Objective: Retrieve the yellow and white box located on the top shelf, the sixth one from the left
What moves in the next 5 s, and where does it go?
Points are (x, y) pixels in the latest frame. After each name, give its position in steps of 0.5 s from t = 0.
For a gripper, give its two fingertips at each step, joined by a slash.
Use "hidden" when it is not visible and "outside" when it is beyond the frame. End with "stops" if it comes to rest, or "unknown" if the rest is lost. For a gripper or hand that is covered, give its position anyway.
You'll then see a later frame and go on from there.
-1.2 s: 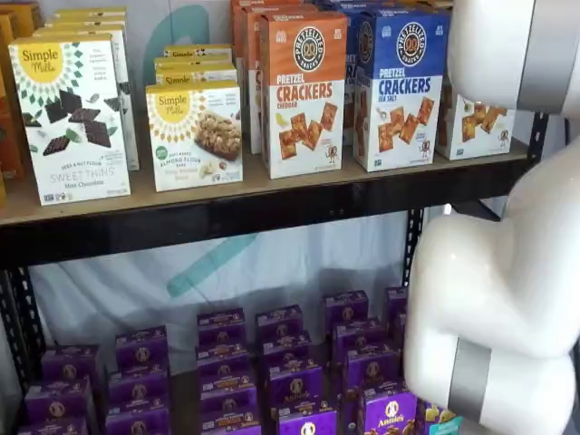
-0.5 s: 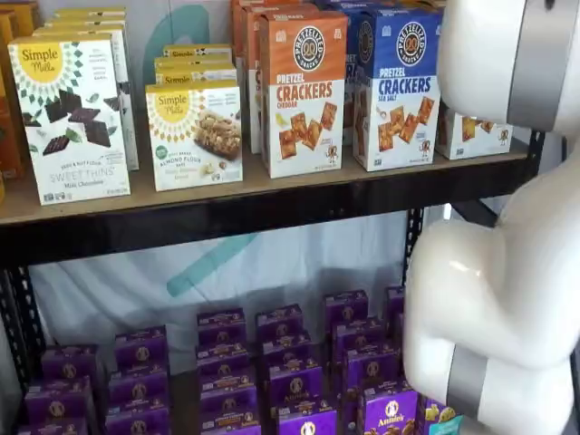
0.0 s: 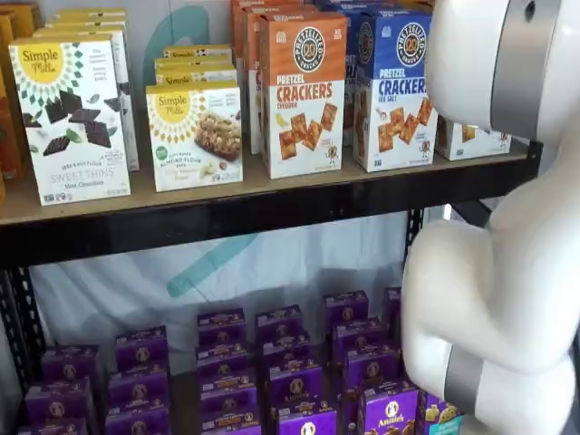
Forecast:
robot gripper: (445, 98)/(539, 94) (451, 82)/(542, 78) (458, 65)/(544, 62) (459, 57)/(543, 53) (456, 54)/(539, 50) (456, 53)/(537, 49) (459, 52)/(534, 48) (462, 51)/(531, 47) stops

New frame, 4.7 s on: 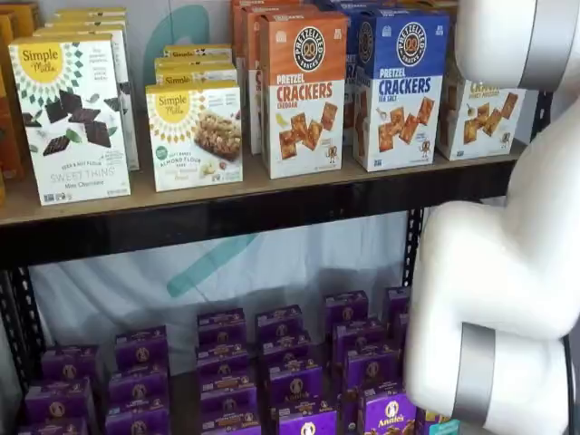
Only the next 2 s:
yellow and white cracker box: (488, 83) (490, 81) (499, 84) (507, 94) (507, 112)
robot gripper: (465, 51)/(532, 47) (467, 48)/(534, 44) (475, 53)/(545, 49) (482, 63)/(557, 60) (480, 81)/(558, 77)

